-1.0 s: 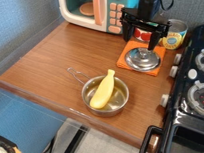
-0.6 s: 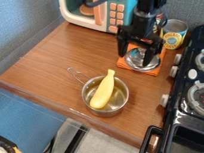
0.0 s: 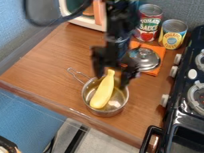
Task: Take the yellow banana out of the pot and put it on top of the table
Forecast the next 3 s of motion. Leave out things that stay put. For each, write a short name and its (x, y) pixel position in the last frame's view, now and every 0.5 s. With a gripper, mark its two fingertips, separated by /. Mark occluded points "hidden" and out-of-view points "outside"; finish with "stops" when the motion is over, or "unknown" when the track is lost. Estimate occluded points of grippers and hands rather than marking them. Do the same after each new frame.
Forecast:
yellow banana: (103, 91) (104, 88) (108, 73) (110, 58) (102, 42) (94, 42) (92, 44)
black robot gripper: (99, 78)/(122, 88) (93, 84)/(115, 94) (99, 71)/(119, 79) (102, 58)/(120, 64) (95, 44)/(111, 48) (87, 45)/(102, 48) (84, 42)/(103, 45)

